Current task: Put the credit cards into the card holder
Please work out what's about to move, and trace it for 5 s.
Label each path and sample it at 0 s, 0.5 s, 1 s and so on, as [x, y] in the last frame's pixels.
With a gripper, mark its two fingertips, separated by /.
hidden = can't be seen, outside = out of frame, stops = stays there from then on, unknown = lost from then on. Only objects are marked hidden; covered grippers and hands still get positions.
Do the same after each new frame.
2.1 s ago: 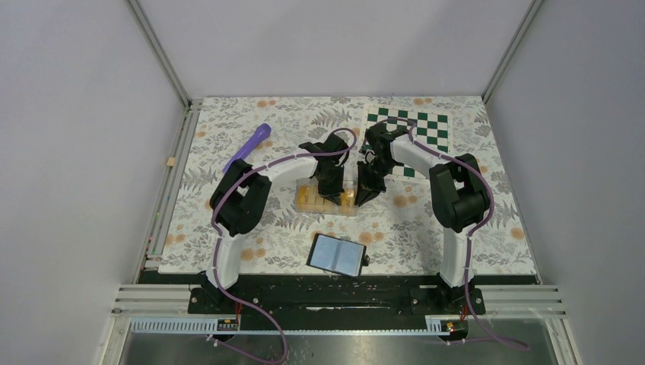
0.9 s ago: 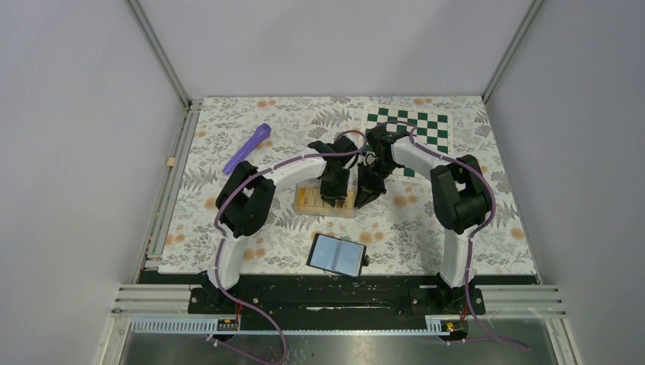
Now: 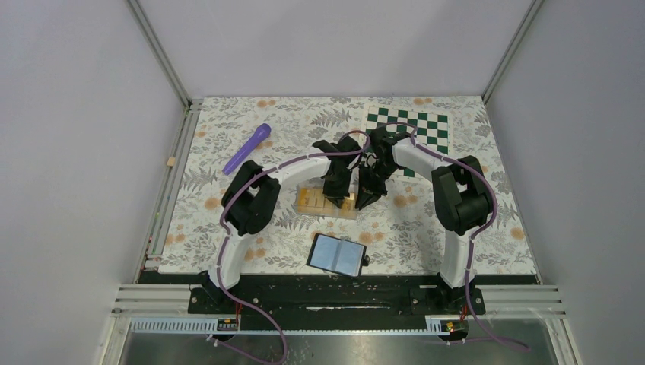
robot's left gripper: [340, 206]/[341, 206] [352, 197]/[353, 197] [339, 203]/[347, 204] [333, 203]/[342, 203] [340, 207]/[346, 207] [342, 208]/[343, 208] [343, 208]/[343, 208] [348, 204]/[349, 204] [353, 204]/[355, 204] [342, 208]/[348, 208] [336, 211]/[346, 213]

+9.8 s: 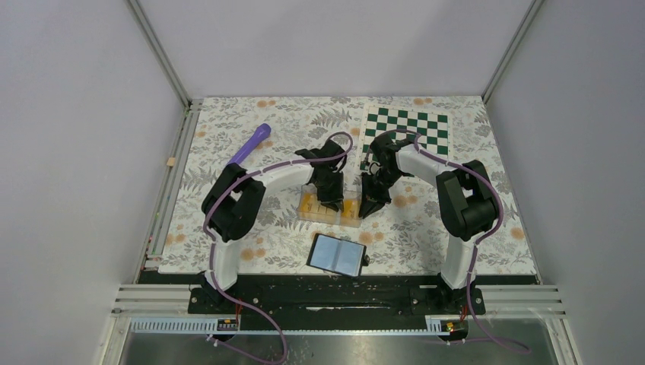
robot's left gripper: [339, 209]/[343, 209] [345, 211]/[350, 211] [343, 213]/[345, 213] [354, 215]/[355, 215] [344, 214]/[351, 214] [340, 215]/[344, 216] [342, 216]/[342, 216] [342, 216]/[343, 216] [343, 215]/[343, 215] [353, 210]/[354, 211] [353, 213]/[355, 213]

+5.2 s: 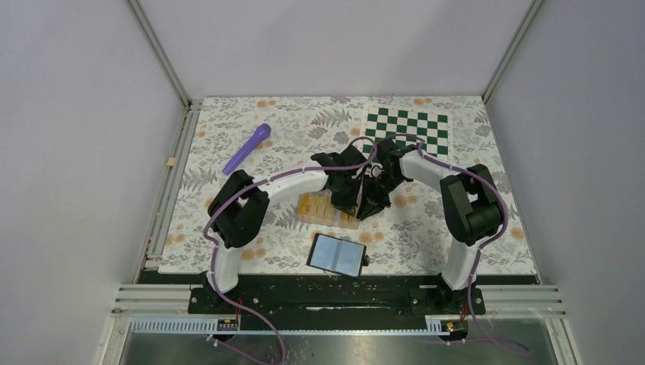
orange credit card: [350, 211] [345, 203] [344, 199] [351, 200] [351, 200] [352, 206] [352, 225] [356, 232] [363, 239] stops
clear plastic box of orange cards: [328, 210] [331, 209] [332, 210] [332, 210] [332, 210] [332, 210] [332, 210] [332, 210] [342, 208] stops
open black card holder with blue sleeves: [337, 255] [337, 255] [337, 255] [337, 255] [337, 255] [337, 255] [339, 255] [349, 255] [359, 253] stops
robot's left gripper: [353, 214]/[354, 214] [349, 194]/[349, 194] [343, 210]/[343, 210] [349, 203]/[349, 203] [349, 204]/[349, 204] [322, 224]/[333, 220] [308, 257]/[317, 254] [320, 261]/[322, 260] [331, 259]/[331, 258] stops
robot's right gripper: [358, 218]/[360, 219] [358, 199]/[366, 201] [354, 210]/[362, 215] [351, 206]/[352, 207] [351, 203]/[351, 203] [353, 205]/[353, 205] [351, 230]/[351, 230] [357, 235]/[357, 235] [363, 243]/[363, 243] [370, 243]/[370, 243] [361, 245]/[361, 245]

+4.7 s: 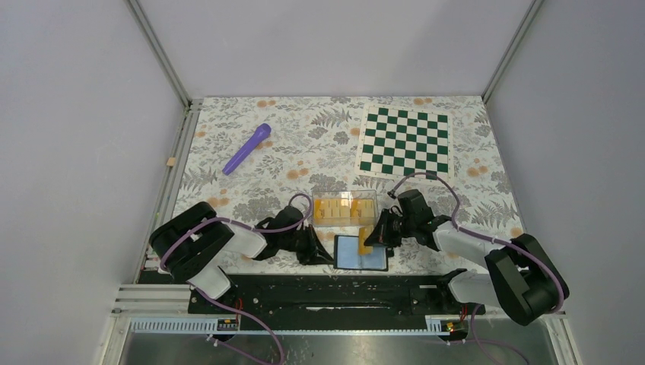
orange credit card: [366, 240] [363, 244] [364, 249] [362, 252] [362, 252] [367, 253] stops
robot's left gripper: [333, 261]/[334, 261] [335, 262]/[335, 262] [336, 263]/[336, 262] [338, 263]/[338, 263] [338, 263]/[338, 262] [338, 261]/[339, 260] [339, 255]/[339, 255] [339, 255]/[339, 254] [341, 254]/[341, 254] [342, 253]/[343, 253] [338, 249]/[339, 248]
robot's right gripper: [365, 243]/[365, 243] [362, 246]/[362, 246] [363, 253]/[363, 253] [362, 255]/[362, 255] [362, 255]/[364, 256] [360, 252]/[373, 258] [360, 252]/[374, 259] [359, 252]/[378, 259] stops

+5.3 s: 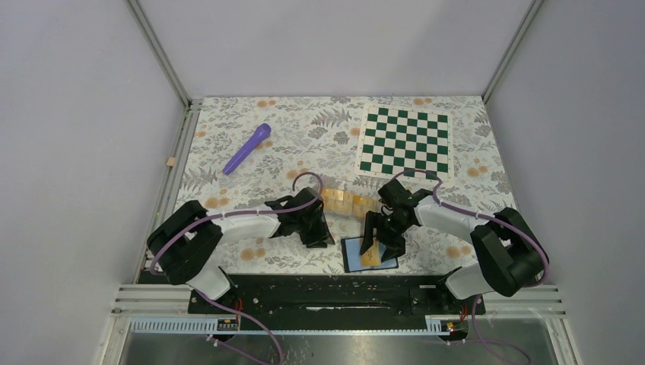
orange credit card: [370, 253] [370, 253] [369, 253] [368, 254] [364, 255] [364, 255] [361, 255] stops
clear plastic box of orange cards: [351, 200] [345, 199] [343, 201] [338, 204] stops
robot's left gripper: [328, 245]/[334, 243] [333, 228]/[343, 226] [319, 248]/[329, 247] [328, 250]/[336, 249] [342, 251]/[348, 250] [340, 252]/[348, 251] [340, 256]/[345, 255] [341, 256]/[346, 256] [340, 250]/[349, 249] [346, 254]/[355, 252] [346, 254]/[354, 253]
robot's right gripper: [360, 254]/[381, 260] [358, 256]/[378, 262] [359, 255]/[378, 258] [361, 250]/[379, 252] [353, 250]/[368, 252] [355, 249]/[370, 251] [362, 255]/[376, 257] [351, 260]/[364, 261] [355, 257]/[370, 258] [365, 263]/[372, 263] [368, 267]/[370, 267]

